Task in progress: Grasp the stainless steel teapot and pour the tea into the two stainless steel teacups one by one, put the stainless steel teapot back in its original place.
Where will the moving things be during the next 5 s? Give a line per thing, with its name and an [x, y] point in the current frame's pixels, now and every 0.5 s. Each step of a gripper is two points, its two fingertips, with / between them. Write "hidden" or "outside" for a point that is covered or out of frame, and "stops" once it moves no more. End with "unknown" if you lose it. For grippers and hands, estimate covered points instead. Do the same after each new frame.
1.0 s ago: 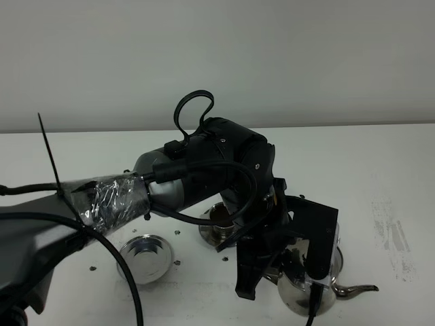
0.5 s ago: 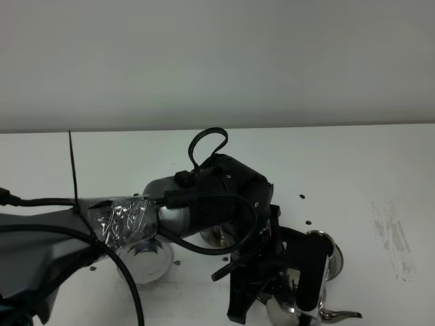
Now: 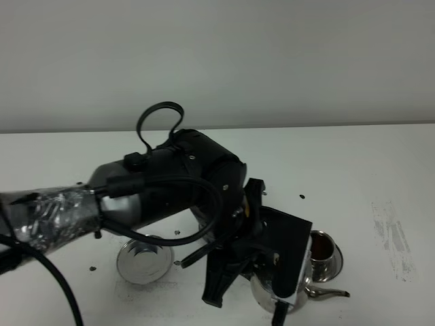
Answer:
stainless steel teapot: [281, 280] [192, 221] [141, 223] [135, 229] [138, 244] stops
black robot gripper: [245, 273]/[249, 265] [159, 229]/[160, 220] [114, 236]/[111, 228] [109, 243]/[106, 235] [114, 254]/[111, 246] [114, 255]/[111, 247] [115, 253]/[111, 244] [118, 257]/[108, 239] [100, 235]/[87, 211] outside outside

